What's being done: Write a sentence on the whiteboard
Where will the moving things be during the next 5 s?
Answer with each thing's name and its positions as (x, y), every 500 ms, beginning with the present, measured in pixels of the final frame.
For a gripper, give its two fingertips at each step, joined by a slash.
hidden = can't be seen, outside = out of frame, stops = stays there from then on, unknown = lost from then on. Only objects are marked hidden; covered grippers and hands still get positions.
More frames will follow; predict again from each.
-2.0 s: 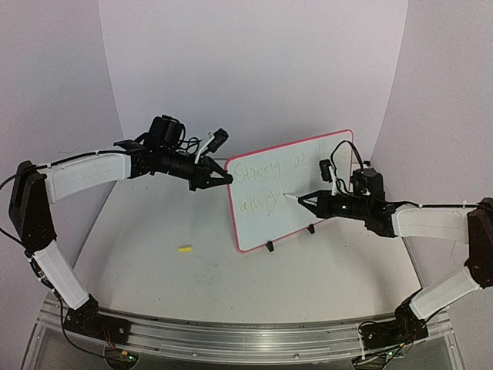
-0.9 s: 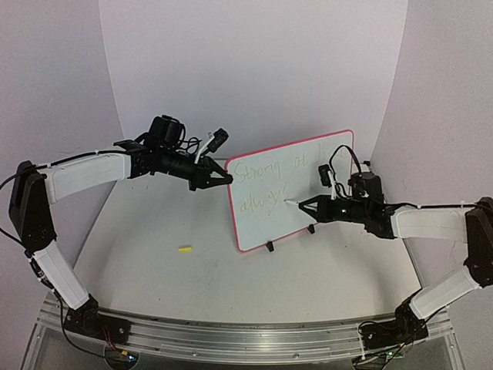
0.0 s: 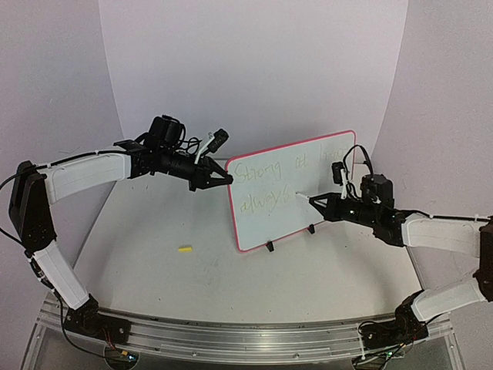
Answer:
white marker pen: (317, 201) (315, 204) (315, 204) (321, 195) (327, 190) (331, 186) (337, 186) (340, 195) (348, 209) (352, 213) (352, 215)
left gripper: (233, 180)/(231, 177) (233, 180)/(231, 177) (233, 180)/(231, 177) (234, 186)/(230, 180) (233, 191)/(225, 180) (231, 195)/(219, 178) (207, 216)/(201, 207) (203, 229)/(196, 221) (200, 243)/(194, 232) (203, 250)/(195, 238) (204, 253)/(196, 241)
right gripper: (308, 200)/(310, 197) (306, 203)/(308, 200) (306, 203)/(307, 200) (314, 195)/(316, 192) (320, 190)/(322, 186) (324, 186)/(327, 182) (330, 186)/(333, 182) (333, 194)/(335, 191) (341, 208)/(342, 204) (344, 212)/(346, 208) (344, 214)/(345, 210)

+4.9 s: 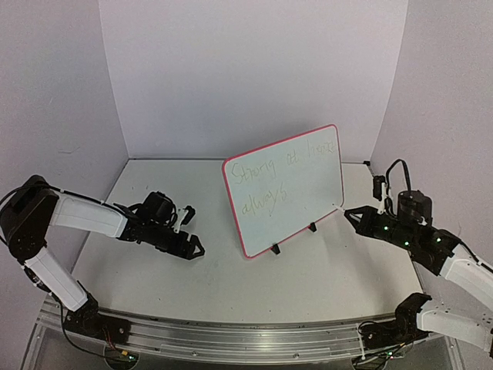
left gripper: (204, 253)/(196, 240) (205, 255)/(196, 241) (207, 258)/(196, 243) (211, 264)/(198, 250) (220, 264)/(207, 250) (227, 257)/(212, 244) (228, 255)/(215, 244) (221, 260)/(211, 249) (213, 266)/(205, 256) (208, 269)/(202, 261) (204, 269)/(201, 264)

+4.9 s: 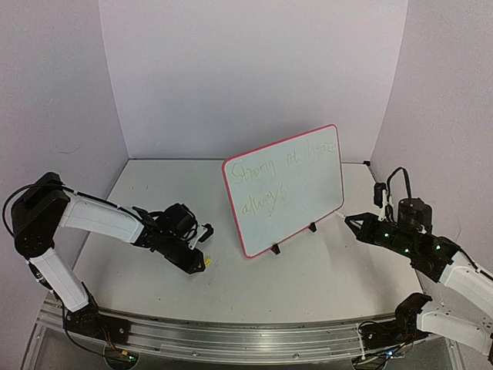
white marker pen: (353, 222) (352, 222) (333, 209) (318, 209) (298, 230) (281, 245) (274, 249) (270, 250) (268, 251) (263, 253) (258, 258)
yellow marker cap: (206, 263) (206, 263) (193, 229) (202, 236) (220, 253) (232, 263) (234, 264) (234, 265) (234, 266) (233, 268) (233, 270)
left gripper: (204, 269)/(201, 264) (204, 267)/(201, 264) (191, 236)/(189, 233) (197, 243)/(195, 239) (213, 259)/(212, 254) (224, 268)/(223, 263) (226, 269)/(225, 265) (226, 270)/(226, 266) (226, 271)/(225, 267) stops
right gripper: (344, 220)/(346, 217) (343, 220)/(345, 217) (327, 210)/(327, 206) (313, 212)/(314, 208) (295, 232)/(294, 229) (279, 248)/(278, 244) (272, 251)/(270, 247) (268, 253)/(267, 249) (266, 254)/(264, 250) (261, 256)/(259, 252) (255, 262)/(253, 258)

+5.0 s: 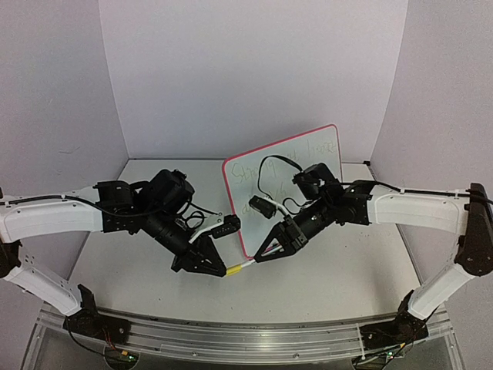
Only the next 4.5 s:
white marker pen: (259, 257) (253, 261) (248, 264) (254, 257) (272, 248) (260, 258) (234, 275) (226, 282) stops
yellow marker cap: (233, 270) (231, 273) (228, 276) (232, 267) (251, 252) (244, 253) (220, 263) (213, 266) stops
left gripper: (226, 274)/(225, 270) (223, 278)/(223, 274) (221, 282)/(221, 277) (218, 259)/(213, 245) (193, 216)/(185, 203) (169, 191)/(162, 183) (167, 191)/(159, 183) (166, 189)/(158, 181) (153, 184)/(147, 174) (132, 201)/(127, 186)
right gripper: (256, 261)/(253, 257) (249, 266)/(247, 262) (244, 269)/(241, 266) (250, 262)/(248, 258) (265, 251)/(265, 247) (252, 256)/(254, 252) (227, 265)/(234, 260) (232, 260)/(241, 252) (293, 241)/(291, 226) (357, 215)/(356, 200)

